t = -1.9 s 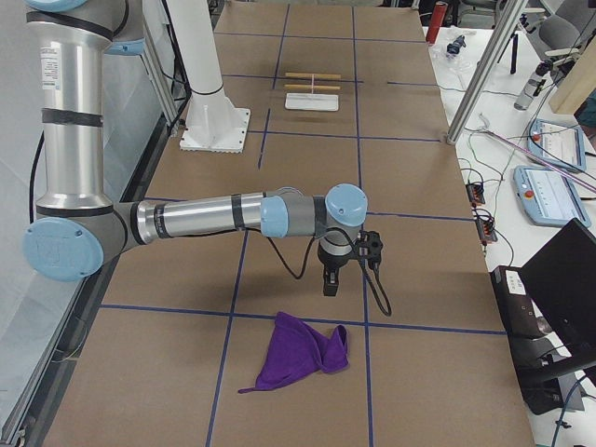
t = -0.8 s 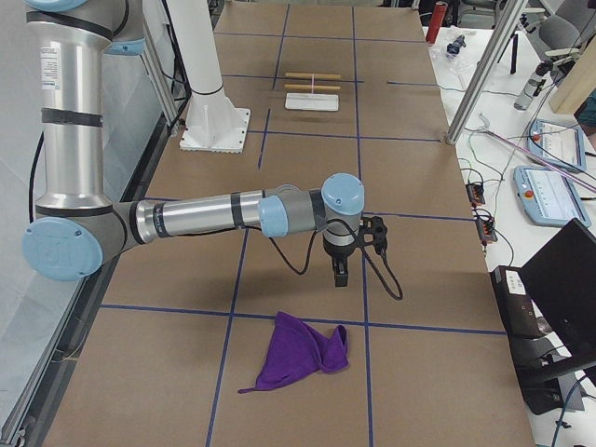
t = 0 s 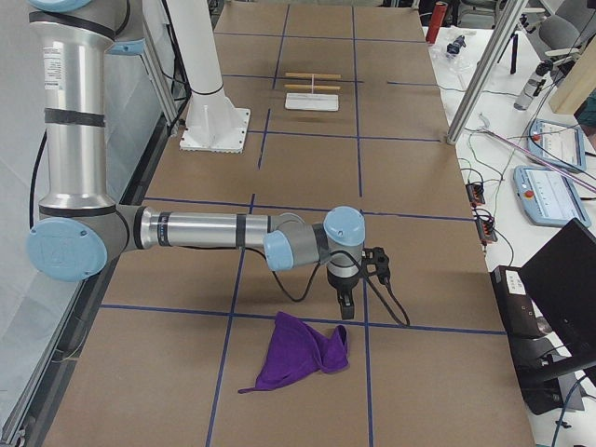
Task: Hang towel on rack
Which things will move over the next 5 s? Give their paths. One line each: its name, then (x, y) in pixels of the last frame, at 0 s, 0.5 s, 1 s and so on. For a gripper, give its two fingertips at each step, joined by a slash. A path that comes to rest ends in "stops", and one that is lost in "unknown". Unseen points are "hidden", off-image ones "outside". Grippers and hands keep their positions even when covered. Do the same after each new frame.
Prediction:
purple towel: (302, 352) (302, 352) (302, 352) (302, 352) (302, 352) (302, 352) (302, 352) (302, 352) (309, 347) (318, 334) (351, 251)
robot's left gripper: outside outside outside outside outside outside outside outside outside outside (354, 5)/(355, 9)
robot's right gripper: (340, 293)/(347, 323) (338, 318)/(345, 344) (324, 340)/(329, 367) (318, 357)/(319, 385) (318, 359)/(319, 387) (323, 368)/(323, 373) (331, 363)/(331, 363) (335, 356)/(335, 356) (344, 342)/(344, 342) (358, 293)/(358, 293) (362, 205)/(362, 205)

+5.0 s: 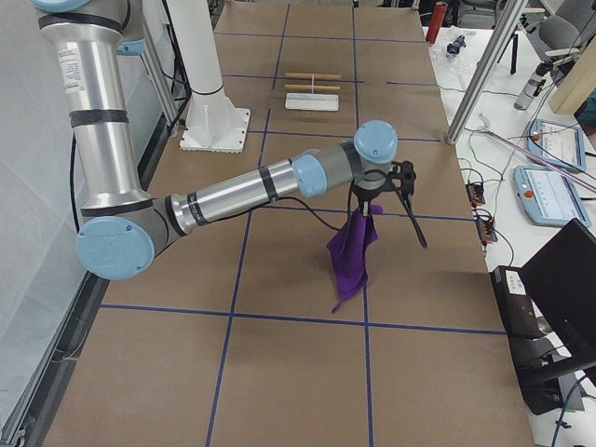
purple towel: (351, 251) (343, 204) (335, 156) (327, 109) (326, 102) (326, 97) (326, 96) (327, 96) (328, 96) (327, 97) (323, 93)
robot's left gripper: (354, 5)/(355, 9) (356, 27)/(363, 29) (353, 39)/(365, 39) (341, 53)/(357, 53) (331, 59)/(349, 61) (325, 62)/(343, 63) (322, 66)/(338, 67) (327, 69)/(331, 69) (328, 69)/(329, 69) (328, 69)/(329, 69) (322, 62)/(323, 62)
robot's right gripper: (362, 205)/(362, 205) (361, 124)/(361, 124) (346, 84)/(346, 84) (332, 67)/(332, 67) (330, 58)/(330, 58) (329, 53)/(329, 53) (329, 52)/(329, 52) (328, 51)/(328, 51) (329, 51)/(329, 54) (327, 52)/(328, 60) (333, 61)/(334, 76)

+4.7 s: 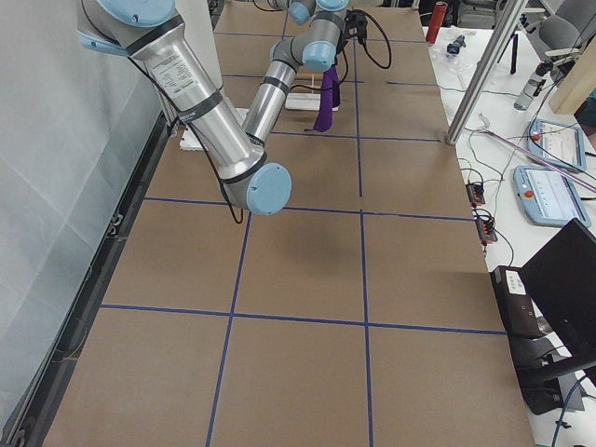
purple towel: (327, 98) (320, 90) (313, 82) (314, 81) (316, 79) (319, 77) (320, 80) (322, 88) stops
robot's left gripper: (327, 68)/(328, 68) (317, 58)/(317, 58) (309, 61)/(310, 61) (310, 60)/(310, 60) (319, 52)/(319, 52) (321, 48)/(321, 48) (322, 53)/(323, 54) (323, 50)/(324, 55) (337, 40)/(335, 45) (356, 15)/(352, 21) outside
robot's right gripper: (329, 53)/(330, 64) (335, 70)/(337, 88) (338, 78)/(340, 101) (340, 82)/(342, 107) (341, 84)/(344, 110) (342, 85)/(345, 110) (342, 85)/(345, 110) (344, 85)/(347, 111) (358, 114)/(358, 140) (370, 168)/(374, 195) (379, 219)/(387, 248)

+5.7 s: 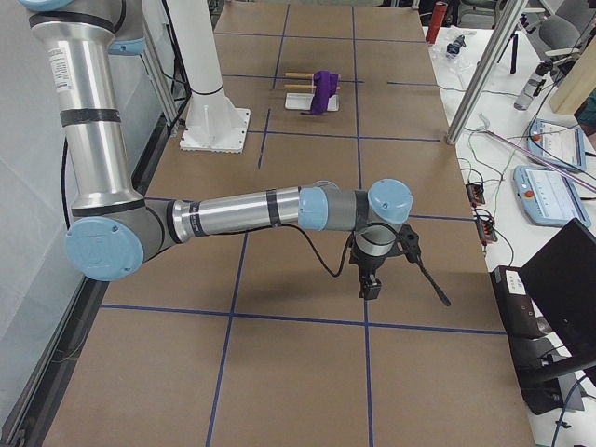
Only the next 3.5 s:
robot's right gripper: (353, 265)/(363, 296) (341, 274)/(349, 306) (338, 276)/(346, 307) (337, 275)/(346, 306) (339, 273)/(348, 303) (341, 271)/(350, 301) stops

